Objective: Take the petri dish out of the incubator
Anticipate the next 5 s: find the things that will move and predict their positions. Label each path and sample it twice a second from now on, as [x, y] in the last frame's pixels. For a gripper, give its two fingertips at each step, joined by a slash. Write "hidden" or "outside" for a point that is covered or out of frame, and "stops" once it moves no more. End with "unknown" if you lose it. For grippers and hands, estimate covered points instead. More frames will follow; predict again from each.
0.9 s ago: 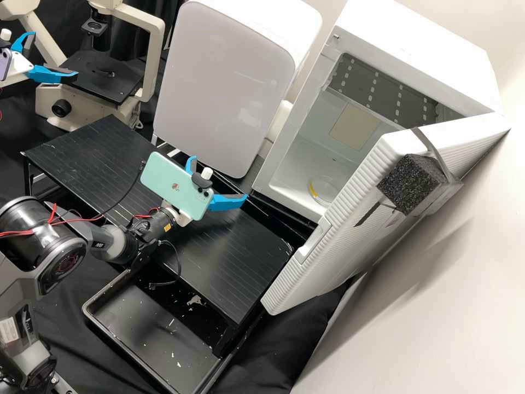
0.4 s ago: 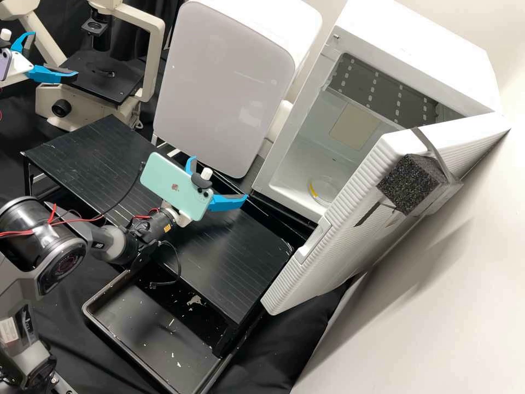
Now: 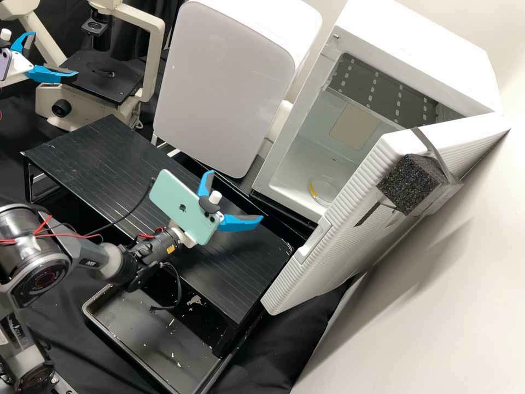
right gripper: [214, 171]/[262, 217] [271, 179]/[316, 236] [296, 176]/[338, 223] [303, 179]/[343, 218] [306, 177]/[346, 215] [308, 175]/[346, 212] [310, 174]/[347, 210] [311, 173]/[347, 207] [313, 172]/[346, 204] [313, 171]/[343, 201] [310, 164]/[342, 195]

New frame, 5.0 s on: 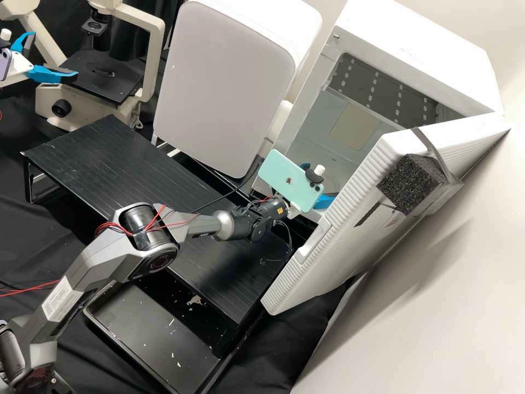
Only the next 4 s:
clear petri dish: [324, 183] [323, 183] [313, 190] [303, 197] [253, 191] [200, 191] [174, 199] [168, 201] [162, 203]
right gripper: [310, 164]/[342, 195] [310, 164]/[341, 195] [299, 172]/[333, 204] [292, 176]/[326, 212] [239, 168]/[276, 204] [184, 171]/[226, 199] [155, 180]/[199, 204] [148, 182]/[193, 205] [143, 184]/[189, 206]

